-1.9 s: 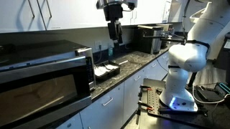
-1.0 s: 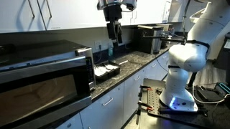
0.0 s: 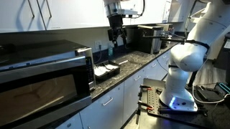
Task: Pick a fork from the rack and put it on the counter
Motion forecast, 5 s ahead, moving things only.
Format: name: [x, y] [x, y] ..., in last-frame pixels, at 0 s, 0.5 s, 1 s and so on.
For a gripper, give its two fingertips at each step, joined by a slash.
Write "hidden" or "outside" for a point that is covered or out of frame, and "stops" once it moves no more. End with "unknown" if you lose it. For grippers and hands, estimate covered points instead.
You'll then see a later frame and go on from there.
gripper: [124, 45]/[116, 48] [125, 46]/[117, 49] [125, 46]/[116, 48] [126, 47]/[118, 49] [126, 47]/[118, 49] [125, 50]/[117, 52] [125, 56]/[117, 57] [124, 58]/[116, 60] [123, 58]/[115, 60] [118, 62]/[113, 63] [114, 65]/[109, 66]

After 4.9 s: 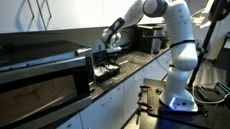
gripper: [115, 64]/[109, 66] [110, 66]/[106, 67] [109, 67]/[106, 69] [107, 69]/[105, 69] [107, 69]/[104, 70] [106, 69]/[104, 70] [105, 69]/[104, 69] [105, 69]/[104, 69] [105, 67]/[104, 67] stops

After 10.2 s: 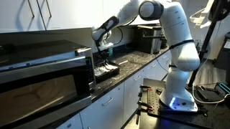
white plastic fork: [106, 65] [112, 63] [118, 62] [124, 61] [128, 61] [131, 60] [132, 60] [131, 60] [128, 60] [127, 62] [127, 63]
gripper: [106, 63]/[106, 63] [111, 60]/[110, 61] [117, 60]/[117, 60] [125, 60]/[125, 60] [132, 59]/[131, 59] [132, 58]/[132, 58] [132, 58]/[132, 58] [131, 58]/[130, 58] [129, 59]/[129, 59] [128, 59]/[128, 59] [128, 62]/[128, 62]

